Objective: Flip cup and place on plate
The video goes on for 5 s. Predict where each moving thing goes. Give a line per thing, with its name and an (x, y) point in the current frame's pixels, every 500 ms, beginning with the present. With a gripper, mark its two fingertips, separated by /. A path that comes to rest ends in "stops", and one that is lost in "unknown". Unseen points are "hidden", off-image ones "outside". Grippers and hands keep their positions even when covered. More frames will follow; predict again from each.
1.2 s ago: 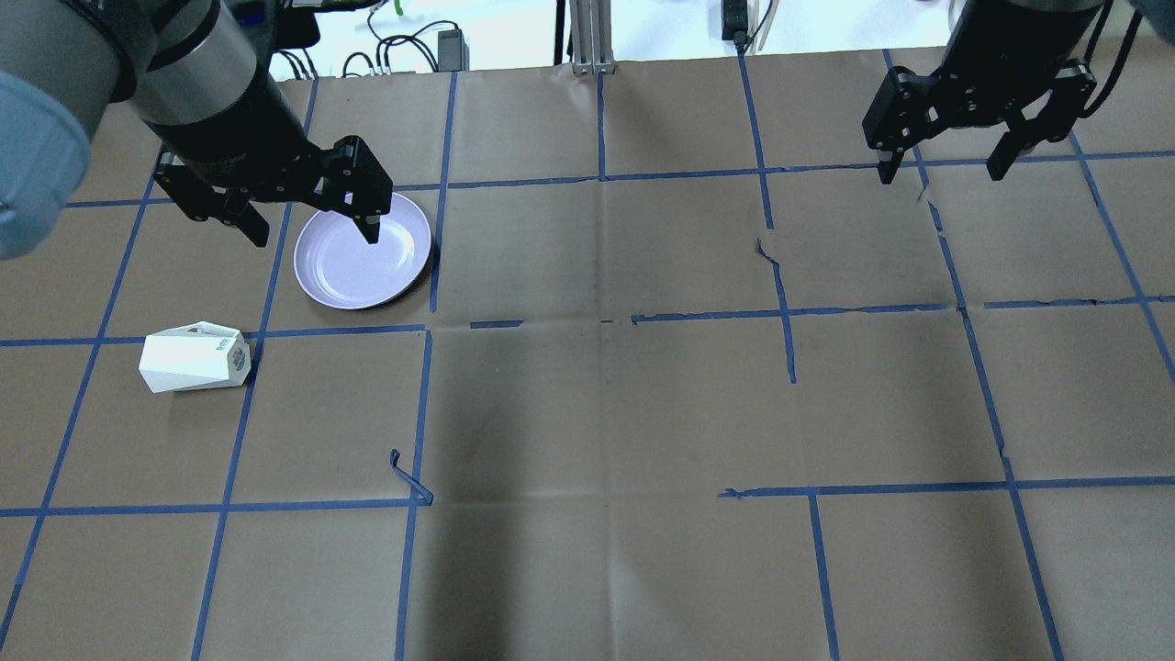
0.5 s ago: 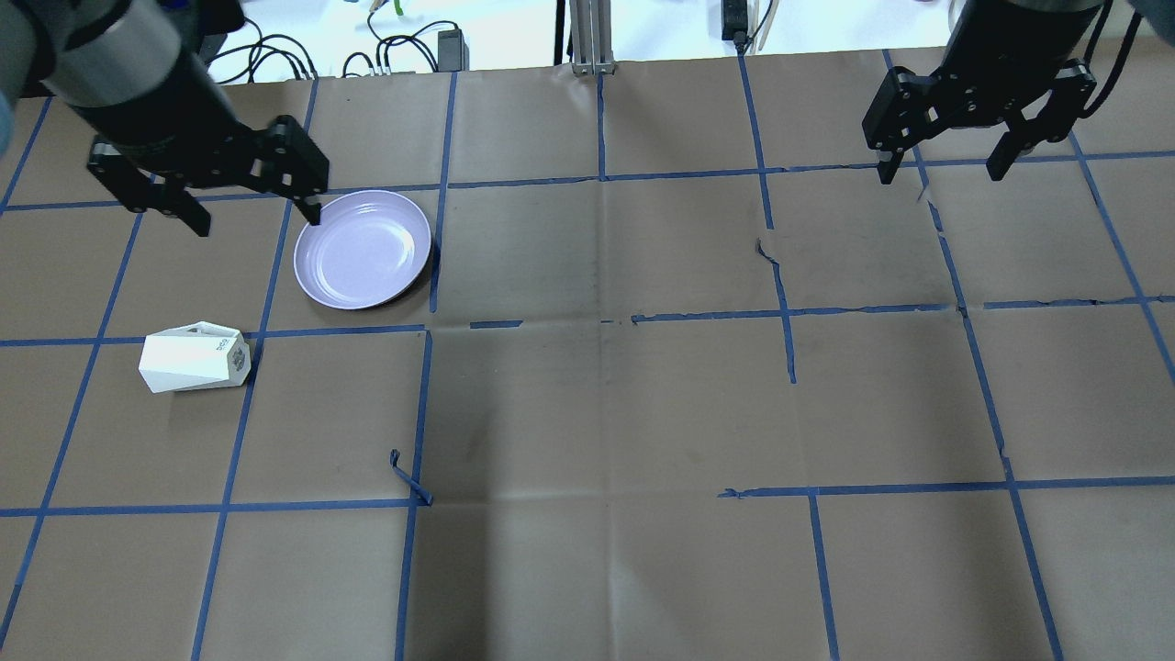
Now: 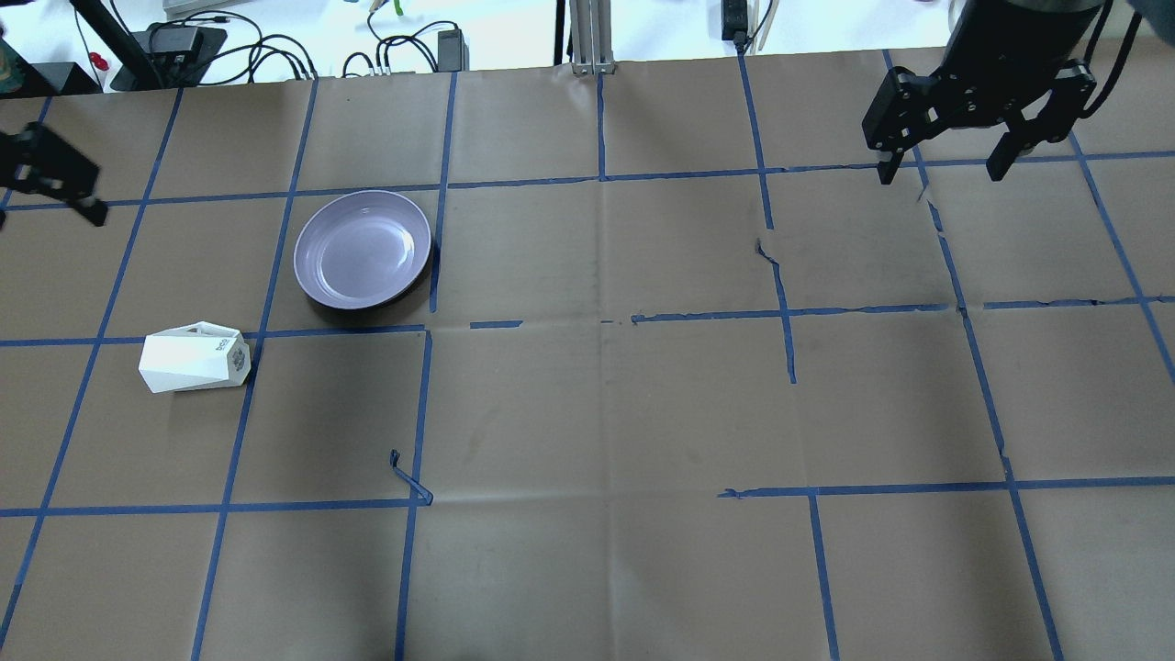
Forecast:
white faceted cup: (195, 358) (195, 358) (195, 358) (195, 358) (195, 358) (195, 358) (195, 358) (155, 334) (108, 306) (135, 259) (197, 208)
robot's left gripper: (10, 221)/(105, 215) outside outside/(11, 274) (68, 318)/(81, 304) (147, 355)/(133, 340) (180, 361)/(152, 342) (186, 351)/(168, 339) (171, 339)/(169, 339) (99, 292)/(97, 291) (107, 244)/(107, 242) (214, 192)/(216, 191)

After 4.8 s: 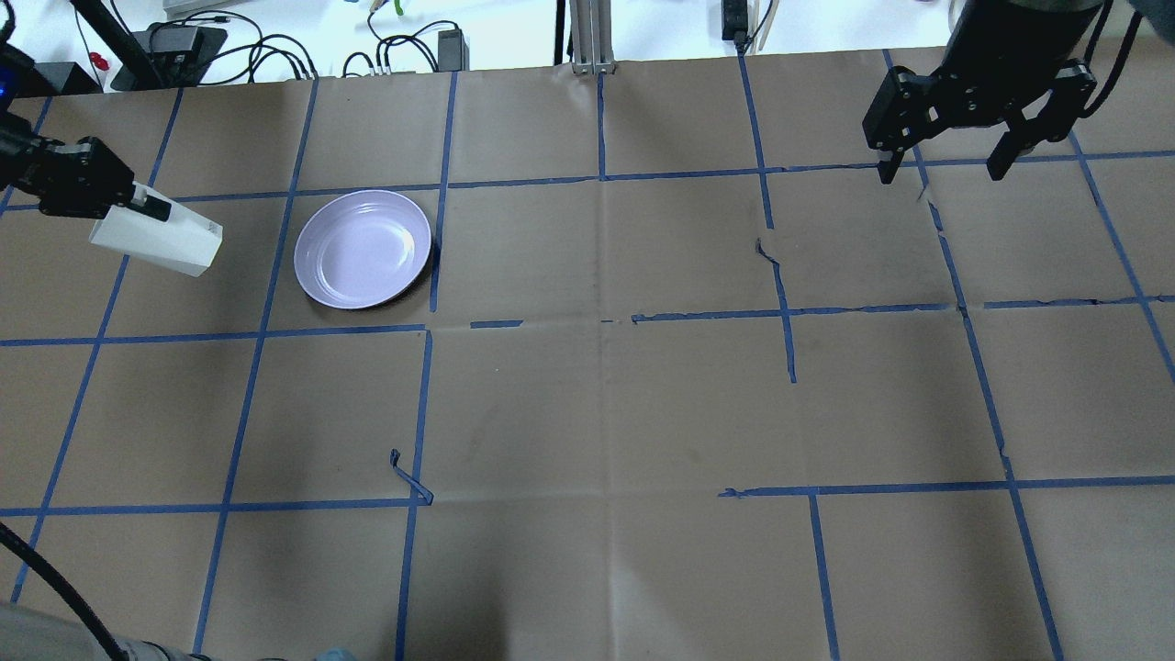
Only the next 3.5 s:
white faceted cup: (158, 231) (240, 181) (306, 194) (338, 229) (351, 246) stops
robot's left gripper: (161, 217)/(163, 215) (268, 171)/(271, 171) (337, 187)/(340, 187) (369, 226)/(372, 226) (367, 243)/(384, 246) (313, 211)/(377, 218) (300, 210)/(386, 211) (296, 220)/(390, 219)

